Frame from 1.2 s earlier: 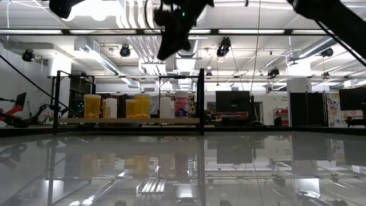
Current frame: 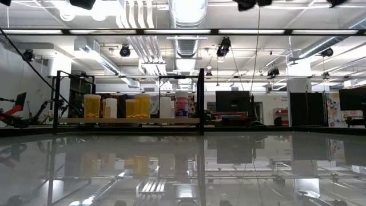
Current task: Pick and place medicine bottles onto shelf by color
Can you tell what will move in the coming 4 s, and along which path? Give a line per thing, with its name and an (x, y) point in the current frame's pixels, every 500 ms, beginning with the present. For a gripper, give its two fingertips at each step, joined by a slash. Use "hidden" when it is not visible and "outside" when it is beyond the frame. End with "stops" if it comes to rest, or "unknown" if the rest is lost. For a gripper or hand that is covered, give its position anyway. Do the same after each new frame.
robot's left gripper: outside (84, 11)/(83, 11) (73, 0)/outside (74, 4)/(74, 4) (75, 6)/(75, 6) stops
robot's right gripper: outside (256, 15)/(256, 15) (285, 6)/(285, 6) (292, 4)/(292, 4) (286, 29)/(286, 29) (283, 61)/(283, 61) (282, 66)/(282, 66) stops

